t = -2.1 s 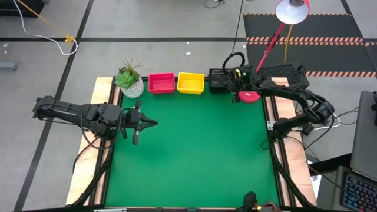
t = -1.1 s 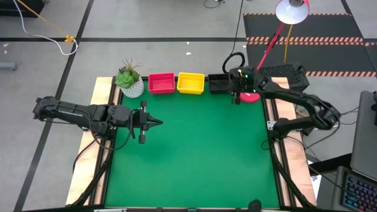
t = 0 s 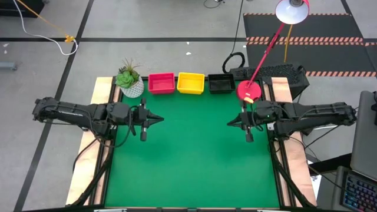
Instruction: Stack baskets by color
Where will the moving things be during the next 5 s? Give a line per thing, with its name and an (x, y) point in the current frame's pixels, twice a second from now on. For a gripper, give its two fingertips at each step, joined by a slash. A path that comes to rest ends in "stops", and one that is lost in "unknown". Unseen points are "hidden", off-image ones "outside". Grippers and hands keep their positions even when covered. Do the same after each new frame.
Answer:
robot's left gripper: (164, 119)/(164, 120) (171, 116)/(171, 117) (171, 113)/(171, 114) (167, 117)/(167, 118) (164, 124)/(164, 124) (160, 124)/(160, 124) (154, 124)/(154, 124) (151, 123)/(151, 123) stops
robot's right gripper: (227, 124)/(227, 123) (229, 128)/(229, 128) (231, 129)/(231, 129) (230, 128)/(230, 128) (230, 127)/(230, 127) (232, 125)/(232, 125) (234, 124)/(234, 124) (237, 122)/(237, 122) (237, 119)/(237, 119) (236, 123)/(236, 123) (236, 129)/(236, 129)

